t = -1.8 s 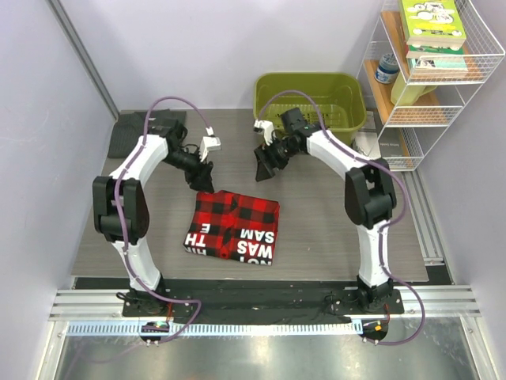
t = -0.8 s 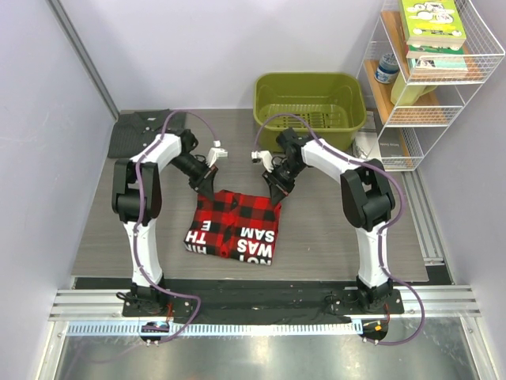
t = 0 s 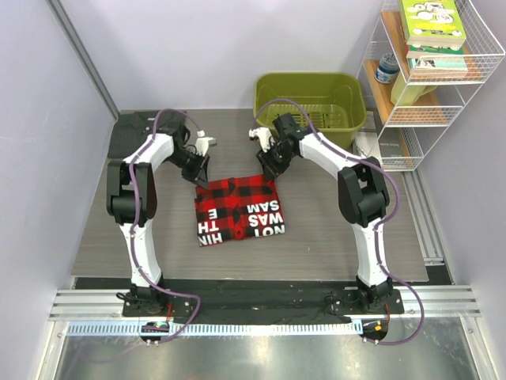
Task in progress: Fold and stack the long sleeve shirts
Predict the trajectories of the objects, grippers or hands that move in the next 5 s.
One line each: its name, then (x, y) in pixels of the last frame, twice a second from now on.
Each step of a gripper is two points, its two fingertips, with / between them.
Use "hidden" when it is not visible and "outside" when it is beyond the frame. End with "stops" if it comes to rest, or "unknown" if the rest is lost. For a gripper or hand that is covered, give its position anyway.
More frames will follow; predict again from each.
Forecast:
red and black plaid shirt: (239, 210) (234, 207) (231, 203) (237, 202) (243, 201) (246, 201) (266, 213) (281, 224) (281, 224) (260, 212) (202, 180)
robot's left gripper: (209, 189)/(209, 189) (203, 192)/(204, 192) (189, 178)/(205, 179) (216, 227)/(226, 216) (195, 193)/(209, 195) (171, 185)/(190, 181) (188, 205)/(201, 196) (237, 219)/(245, 210) (250, 221)/(257, 213) (248, 211)/(248, 211) (185, 144)/(185, 144)
robot's right gripper: (265, 180)/(269, 176) (266, 188)/(272, 183) (255, 195)/(266, 188) (242, 224)/(250, 221) (272, 206)/(279, 197) (237, 210)/(244, 194) (284, 248)/(276, 229) (292, 229)/(295, 211) (294, 236)/(300, 219) (289, 232)/(297, 214) (290, 214)/(305, 201)

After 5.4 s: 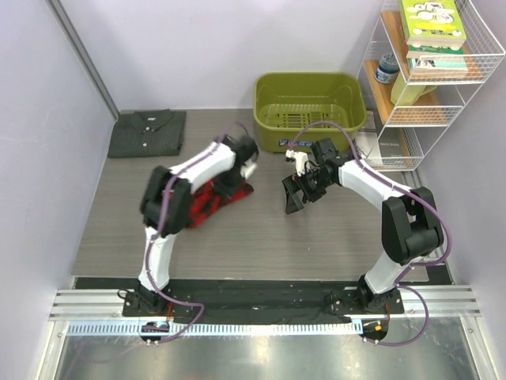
red and black plaid shirt: (212, 198) (222, 208) (225, 211) (239, 219) (244, 221) (244, 221) (244, 221) (257, 229) (301, 238) (295, 231) (274, 218)
robot's left gripper: (219, 201)/(221, 202) (249, 198)/(261, 206) (202, 227)/(204, 231) (271, 223)/(277, 230) (191, 173)/(203, 173) (183, 190)/(194, 193) (179, 188)/(191, 189) (157, 188)/(173, 183) (190, 196)/(201, 198) (188, 191)/(199, 188) (178, 193)/(187, 190)
robot's right gripper: (287, 212)/(303, 202) (288, 205)/(304, 201) (292, 204)/(307, 206) (305, 198)/(318, 202) (278, 220)/(286, 215) (293, 202)/(295, 196) (252, 191)/(257, 183) (235, 234)/(234, 224) (291, 220)/(290, 204) (279, 232)/(282, 220) (235, 206)/(242, 193)

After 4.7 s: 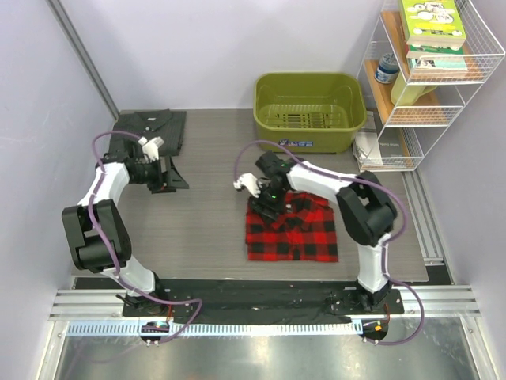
red and black plaid shirt: (291, 228) (264, 212) (263, 211) (263, 211) (263, 211) (263, 210) (261, 206) (260, 205) stops
robot's left gripper: (178, 190)/(189, 186) (189, 194)/(196, 192) (222, 217)/(229, 214) (217, 199)/(218, 199) (227, 187)/(234, 186) (240, 186)/(241, 186) (243, 174)/(244, 174) (227, 188)/(233, 187) (224, 225)/(230, 219) (175, 178)/(194, 173) (168, 197)/(187, 184)
robot's right gripper: (265, 225)/(269, 213) (246, 189)/(255, 180) (294, 208)/(302, 205) (295, 212)/(298, 211) (287, 178)/(294, 175) (290, 195)/(297, 193) (291, 199)/(298, 196) (271, 203)/(275, 200) (278, 220)/(281, 220) (250, 212)/(255, 204) (218, 236)/(221, 225)

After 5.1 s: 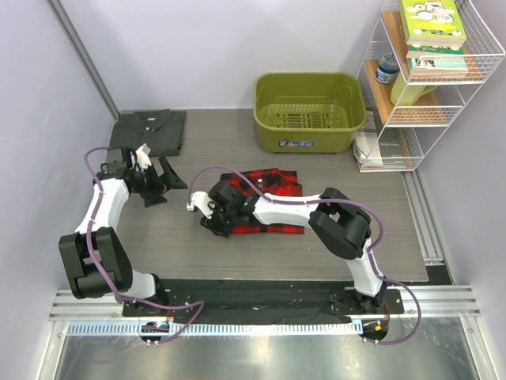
red and black plaid shirt: (262, 202) (262, 202) (262, 201) (261, 200) (256, 201) (239, 192) (206, 161) (188, 128) (176, 110) (174, 112) (169, 116)
robot's left gripper: (168, 199)/(186, 186) (181, 215)/(195, 198) (200, 216)/(209, 198) (219, 212)/(226, 193) (228, 207)/(233, 192) (207, 189)/(207, 189) (181, 149)/(181, 148) (174, 110)/(174, 110) (170, 98)/(170, 98) (170, 99)/(170, 99) (159, 100)/(159, 100)
robot's right gripper: (216, 233)/(219, 224) (219, 227)/(219, 227) (223, 219)/(223, 219) (222, 215)/(222, 215) (216, 211)/(216, 211) (221, 209)/(231, 190) (251, 188)/(266, 172) (256, 189)/(271, 173) stops

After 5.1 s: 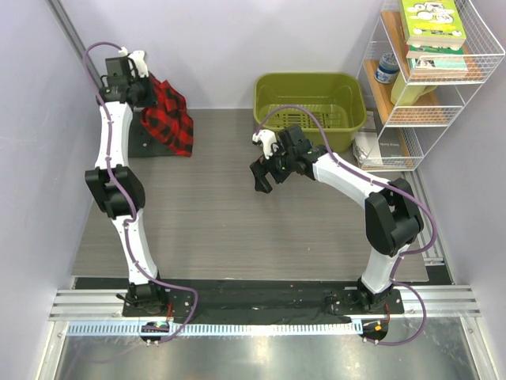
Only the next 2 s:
red and black plaid shirt: (167, 117) (165, 113) (162, 114) (156, 117) (153, 119)
robot's left gripper: (158, 99)/(158, 99) (159, 94)/(159, 94) (151, 96)/(151, 96) (137, 103)/(137, 103) (116, 109)/(134, 112)

